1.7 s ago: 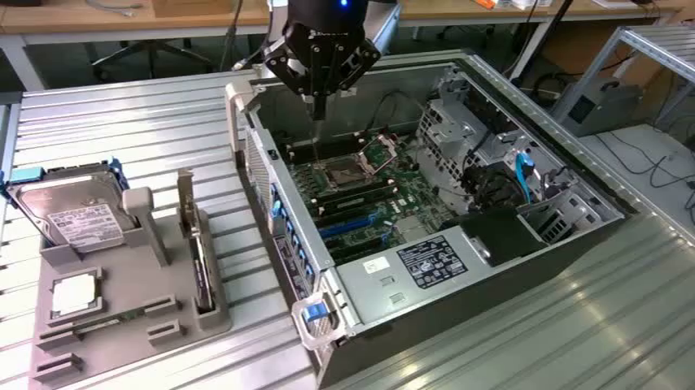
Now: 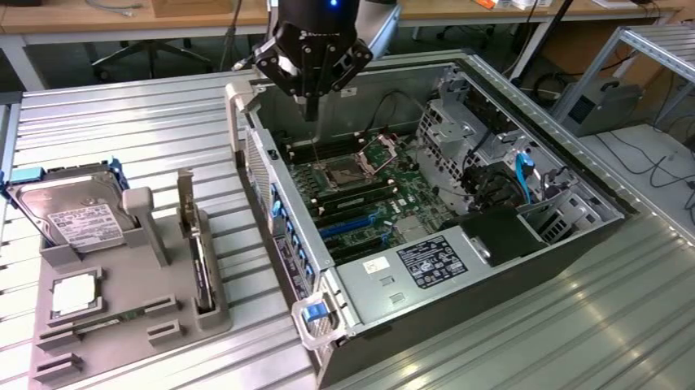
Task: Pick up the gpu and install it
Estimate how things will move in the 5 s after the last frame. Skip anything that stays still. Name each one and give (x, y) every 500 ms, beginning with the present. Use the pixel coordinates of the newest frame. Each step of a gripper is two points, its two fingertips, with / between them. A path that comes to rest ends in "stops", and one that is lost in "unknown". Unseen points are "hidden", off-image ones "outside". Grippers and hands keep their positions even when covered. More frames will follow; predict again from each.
gripper: (310, 115)/(309, 115) (299, 117)/(299, 117) (293, 118)/(293, 118) (285, 119)/(285, 119) (279, 120)/(278, 120) (270, 121)/(270, 122) (258, 123)/(258, 124) (249, 125)/(248, 125) (238, 127)/(237, 127) (227, 128)/(226, 129) (214, 131)/(214, 131)

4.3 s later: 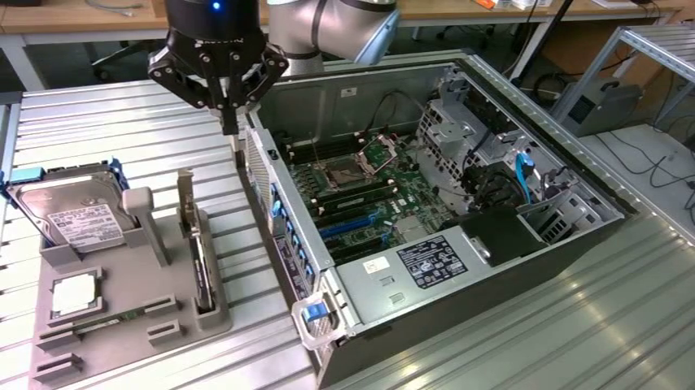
gripper: (231, 128)/(231, 128) (219, 130)/(219, 130) (206, 132)/(206, 132) (191, 134)/(190, 135) (182, 136)/(181, 136) (181, 136)/(181, 136) (181, 138)/(181, 138) (182, 143)/(182, 143) (183, 149)/(183, 150) (184, 156)/(183, 156) (185, 166)/(185, 166)

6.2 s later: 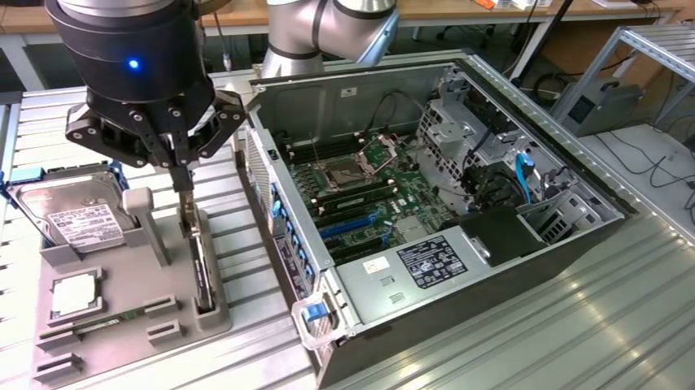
gripper: (185, 182)/(184, 182) (181, 184)/(180, 184) (176, 185)/(175, 185) (176, 185)/(175, 185) (176, 185)/(175, 185) (183, 184)/(168, 186) (190, 183)/(160, 187) (193, 182)/(156, 188) (194, 183)/(157, 190) (196, 191)/(160, 197) (197, 196)/(162, 202)

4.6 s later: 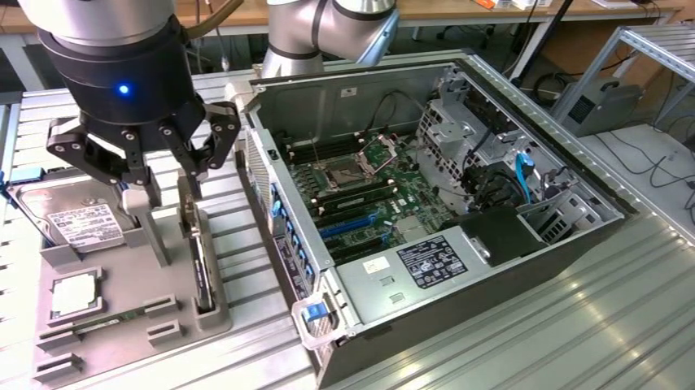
gripper: (196, 192)/(160, 198) (197, 197)/(163, 204) (199, 203)/(165, 209) (200, 206)/(166, 213) (201, 210)/(167, 216) (202, 216)/(170, 222) (203, 220)/(171, 226) (205, 225)/(173, 231) (206, 229)/(175, 235) stops

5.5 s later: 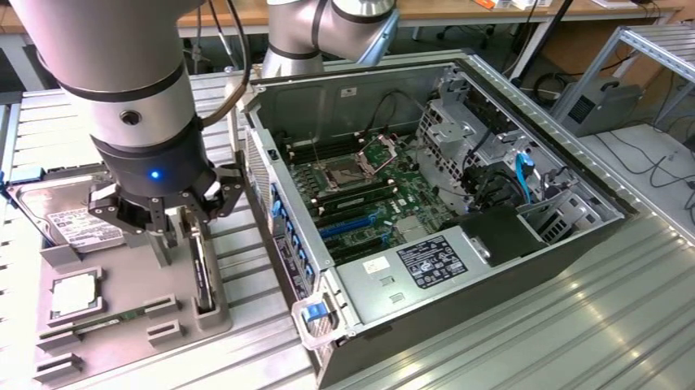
gripper: (207, 232)/(176, 239) (207, 235)/(177, 241) (208, 239)/(179, 245) (209, 242)/(180, 248) (209, 242)/(180, 249) (209, 242)/(180, 249) (210, 242)/(181, 249) (212, 244)/(183, 250) (213, 246)/(184, 253) (214, 249)/(186, 256) (214, 252)/(187, 259)

